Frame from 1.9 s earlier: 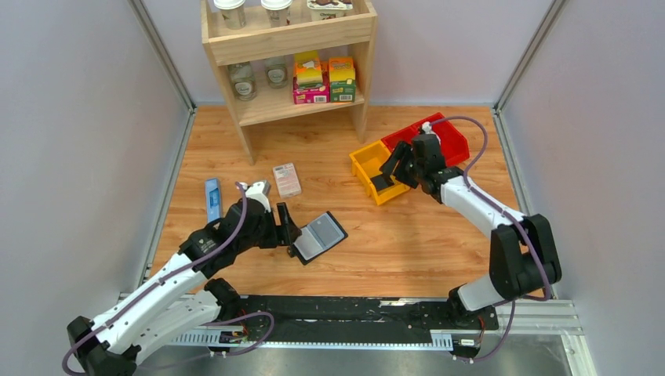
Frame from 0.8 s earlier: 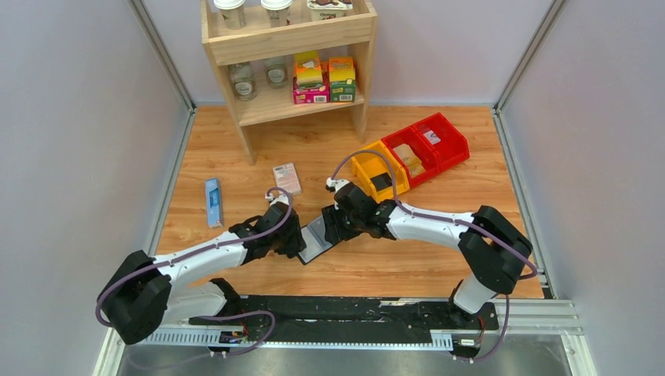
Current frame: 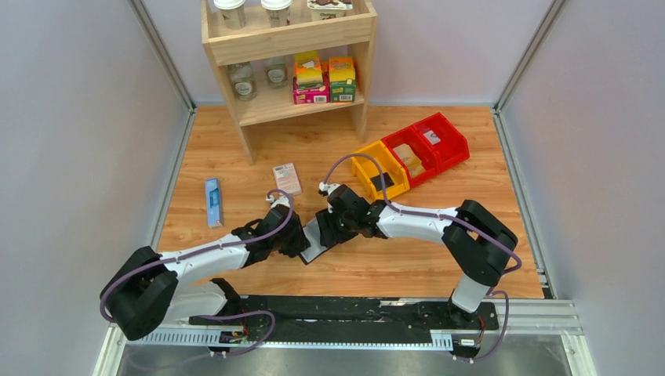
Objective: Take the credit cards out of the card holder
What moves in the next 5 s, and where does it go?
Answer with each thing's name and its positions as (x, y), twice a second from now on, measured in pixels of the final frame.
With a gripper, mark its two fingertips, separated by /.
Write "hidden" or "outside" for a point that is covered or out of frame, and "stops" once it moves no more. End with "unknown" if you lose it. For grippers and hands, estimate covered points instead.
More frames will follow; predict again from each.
robot's left gripper: (304, 246)/(310, 245) (306, 247)/(311, 245) (304, 248)/(310, 247) (306, 248)/(312, 247) (307, 248)/(312, 246) (306, 248)/(311, 247) (289, 243)/(297, 240) (304, 234)/(314, 229) (310, 237)/(318, 231) (315, 236)/(321, 231) (314, 230)/(317, 228)
robot's right gripper: (322, 244)/(335, 238) (318, 239)/(331, 233) (324, 236)/(338, 228) (322, 239)/(335, 232) (318, 238)/(331, 230) (316, 235)/(329, 228) (322, 228)/(336, 221) (331, 219)/(337, 217) (331, 225)/(333, 224) stops

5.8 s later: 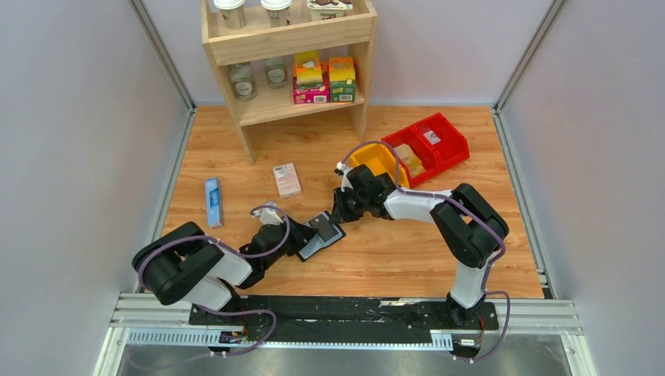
robot's left gripper: (316, 231)/(319, 229) (318, 231)/(318, 231) (319, 232)/(319, 232) (318, 231)/(318, 231) (316, 240)/(316, 239) (311, 242)/(312, 241) (312, 241)/(313, 240) (311, 241)/(313, 241) (310, 242)/(312, 241) (298, 236)/(307, 229) (304, 239)/(315, 231)

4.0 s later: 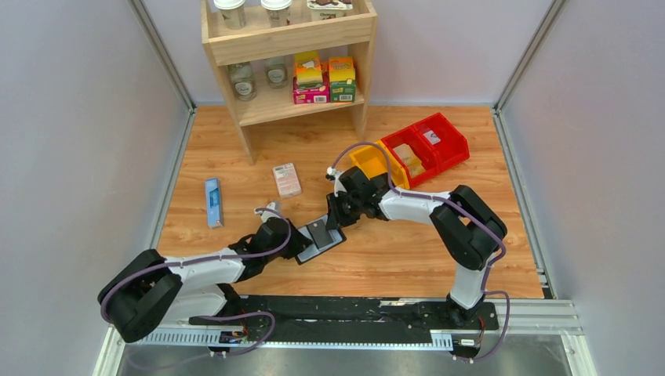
black credit card: (320, 234) (319, 235) (318, 236) (318, 234) (317, 232) (318, 233) (315, 236) (312, 239) stops
robot's left gripper: (309, 242)/(311, 241) (298, 236)/(308, 228) (305, 239)/(315, 231) (312, 235)/(315, 233) (312, 233)/(312, 233) (312, 235)/(314, 234) (310, 232)/(310, 232) (302, 243)/(302, 243) (302, 245)/(302, 245) (302, 245)/(302, 245) (301, 243)/(305, 239)
robot's right gripper: (327, 228)/(330, 227) (326, 229)/(329, 228) (326, 230)/(328, 229) (326, 229)/(328, 228) (325, 228)/(327, 227) (325, 228)/(328, 227) (326, 228)/(328, 228) (325, 228)/(328, 227) (319, 227)/(324, 226) (317, 238)/(320, 237) (318, 238)/(320, 237)

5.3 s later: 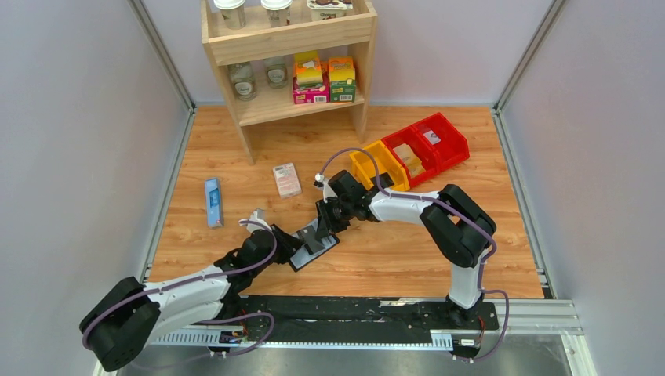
black credit card: (311, 240) (308, 240) (308, 241) (309, 241) (305, 239) (301, 236) (296, 234) (301, 222) (307, 210) (311, 201) (314, 200)
robot's left gripper: (303, 242)/(304, 241) (301, 239)/(301, 239) (296, 246)/(304, 238) (298, 239)/(303, 234) (301, 239)/(301, 239) (294, 239)/(294, 239) (290, 231)/(290, 231) (294, 219)/(294, 219) (304, 204)/(304, 204) stops
robot's right gripper: (318, 238)/(320, 237) (318, 237)/(321, 237) (318, 237)/(321, 236) (318, 237)/(321, 236) (318, 237)/(321, 236) (318, 237)/(321, 236) (322, 231)/(332, 228) (320, 219)/(339, 220) (311, 215)/(323, 217) (318, 211)/(326, 215) (318, 210)/(326, 214)

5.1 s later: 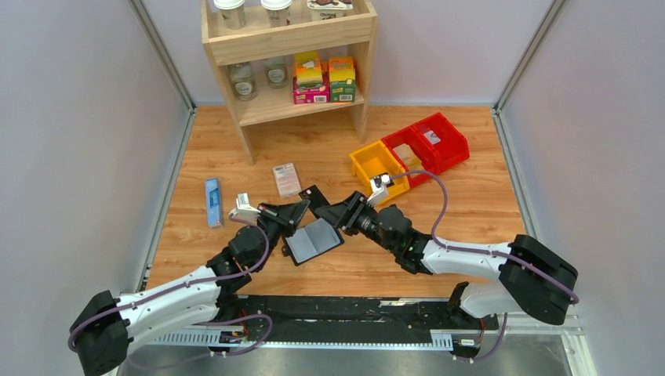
black credit card: (315, 200) (319, 200) (329, 216) (339, 231) (335, 225) (326, 211) (323, 202) (326, 198) (337, 188) (384, 157) (387, 175)
robot's left gripper: (306, 200)/(306, 200) (306, 205)/(307, 203) (292, 214)/(311, 215) (313, 209)/(326, 222) (331, 225)/(332, 228) (321, 210)/(321, 210) (312, 199)/(312, 199) (315, 194)/(315, 194) (299, 199)/(302, 197) (263, 219)/(278, 212) (263, 231)/(281, 224)
robot's right gripper: (317, 210)/(324, 214) (324, 208)/(324, 208) (344, 212)/(344, 212) (348, 235)/(348, 235) (347, 237)/(347, 237) (350, 226)/(361, 212) (342, 212)/(347, 207) (332, 198)/(332, 196) (341, 191)/(341, 191) (390, 159)/(390, 159) (388, 178)/(388, 178)

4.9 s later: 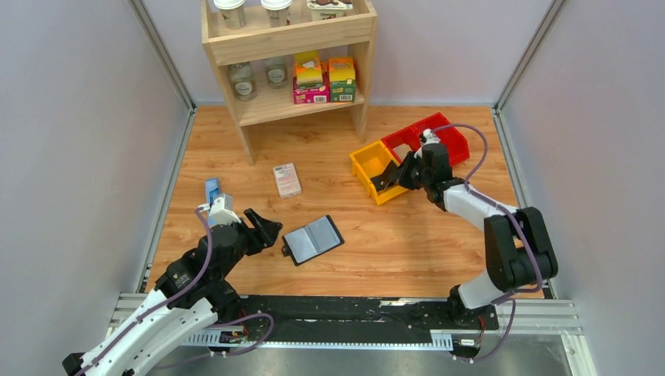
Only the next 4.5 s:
robot's left gripper: (263, 231)/(281, 223) (264, 232)/(282, 224) (270, 232)/(288, 225) (283, 235)/(301, 229) (286, 247)/(298, 244) (288, 251)/(297, 248) (294, 249)/(299, 247) (294, 248)/(299, 247) (291, 251)/(298, 248) (275, 236)/(288, 231)
robot's right gripper: (389, 176)/(389, 176) (381, 178)/(381, 178) (385, 178)/(395, 183) (360, 182)/(379, 182) (328, 228)/(344, 223) (323, 247)/(337, 242) (321, 248)/(334, 243) (317, 248)/(333, 241) (312, 240)/(332, 229) (322, 227)/(335, 220)

